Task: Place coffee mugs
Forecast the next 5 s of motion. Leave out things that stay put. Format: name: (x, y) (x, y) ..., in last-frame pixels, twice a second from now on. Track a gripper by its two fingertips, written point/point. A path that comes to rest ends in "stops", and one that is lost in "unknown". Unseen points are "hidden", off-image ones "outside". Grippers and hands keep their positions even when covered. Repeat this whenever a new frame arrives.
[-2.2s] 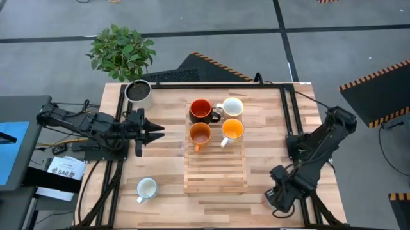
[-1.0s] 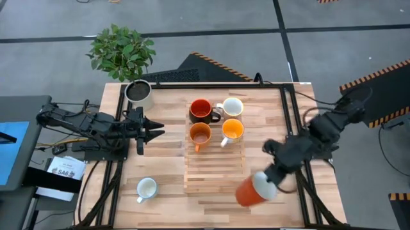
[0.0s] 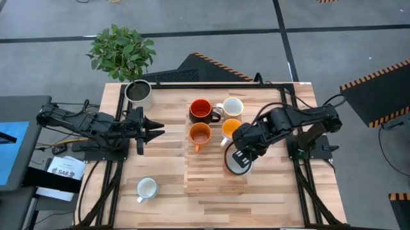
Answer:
robot's left gripper: (164, 126)/(165, 131) (164, 126)/(165, 131) (164, 126)/(165, 131) (164, 126)/(165, 131) (165, 127)/(165, 132) (167, 130)/(167, 135) (148, 176)/(148, 181) (145, 178)/(147, 182) (144, 175)/(146, 180) (143, 177)/(146, 181) (144, 178)/(144, 178)
robot's right gripper: (247, 159)/(249, 157) (245, 155)/(247, 153) (242, 152)/(248, 147) (253, 146)/(258, 139) (262, 137)/(267, 131) (258, 134)/(263, 128) stops

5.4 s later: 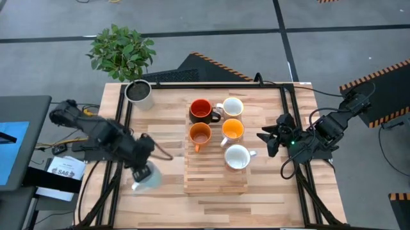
light blue mug: (148, 178) (191, 172) (193, 169) (196, 165) stops
robot's left gripper: (145, 168)/(145, 168) (188, 159)/(188, 160) (192, 156)/(193, 158) (195, 152)/(196, 156) (192, 137)/(193, 144) (161, 106)/(161, 107) (166, 127)/(166, 127) (156, 129)/(156, 129) (157, 133)/(157, 133) (159, 132)/(159, 132) (161, 136)/(161, 136)
robot's right gripper: (257, 134)/(262, 129) (257, 134)/(262, 128) (257, 134)/(262, 128) (257, 134)/(262, 128) (257, 134)/(261, 128) (256, 133)/(261, 127) (256, 133)/(261, 127) (255, 136)/(259, 131) (257, 136)/(258, 136) (263, 140)/(263, 140) (267, 127)/(267, 127)

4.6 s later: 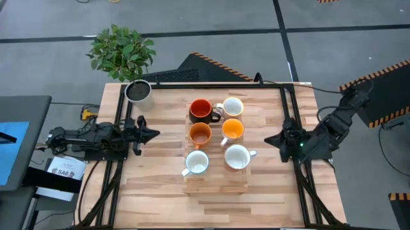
robot's right gripper: (265, 140)/(265, 140) (268, 124)/(268, 124) (261, 126)/(261, 126) (256, 130)/(256, 130) stops

